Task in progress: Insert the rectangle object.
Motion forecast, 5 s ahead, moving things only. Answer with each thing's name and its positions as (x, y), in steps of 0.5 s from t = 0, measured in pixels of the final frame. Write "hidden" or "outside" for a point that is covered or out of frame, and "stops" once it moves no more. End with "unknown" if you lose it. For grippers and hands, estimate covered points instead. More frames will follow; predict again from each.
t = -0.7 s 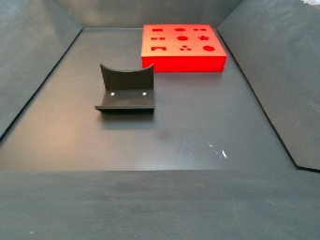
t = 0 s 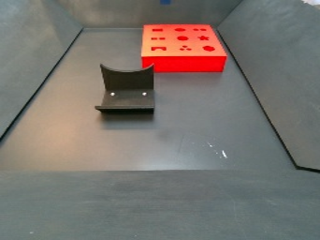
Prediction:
blue rectangular peg: (166, 2) (162, 4) (156, 6) (149, 9) (146, 11) (150, 13) (152, 13) (156, 15) (158, 16) (153, 17) (151, 18)

